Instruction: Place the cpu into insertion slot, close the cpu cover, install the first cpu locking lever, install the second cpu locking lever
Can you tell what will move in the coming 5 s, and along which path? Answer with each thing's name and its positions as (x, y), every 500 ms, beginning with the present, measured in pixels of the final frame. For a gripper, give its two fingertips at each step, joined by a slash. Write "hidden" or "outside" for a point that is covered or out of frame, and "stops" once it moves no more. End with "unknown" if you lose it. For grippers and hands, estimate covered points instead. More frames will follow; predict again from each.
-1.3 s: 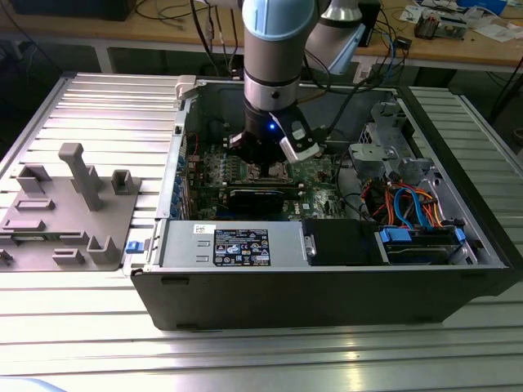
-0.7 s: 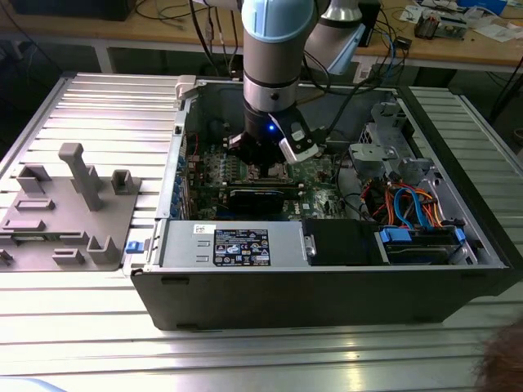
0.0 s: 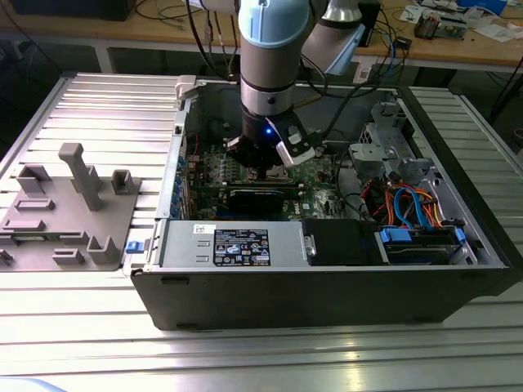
gripper: (261, 175)/(260, 175) (255, 177)/(255, 177) (246, 180)/(246, 180) (244, 179)/(244, 179) (244, 177)/(244, 177) (244, 177)/(243, 177) (244, 177)/(243, 177) (244, 176)/(243, 176) (246, 174)/(246, 174) (252, 173)/(252, 173) (256, 173)/(256, 173)

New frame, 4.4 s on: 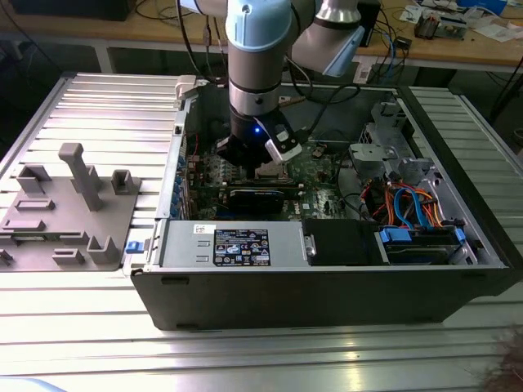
gripper: (251, 173)/(251, 173) (255, 173)/(255, 173) (261, 173)/(261, 174) (264, 171)/(264, 171) (265, 167)/(264, 167) (267, 165)/(267, 165) (269, 167)/(269, 167) (269, 165)/(269, 165) (270, 162)/(270, 162) (270, 160)/(270, 160) (271, 157)/(270, 157)

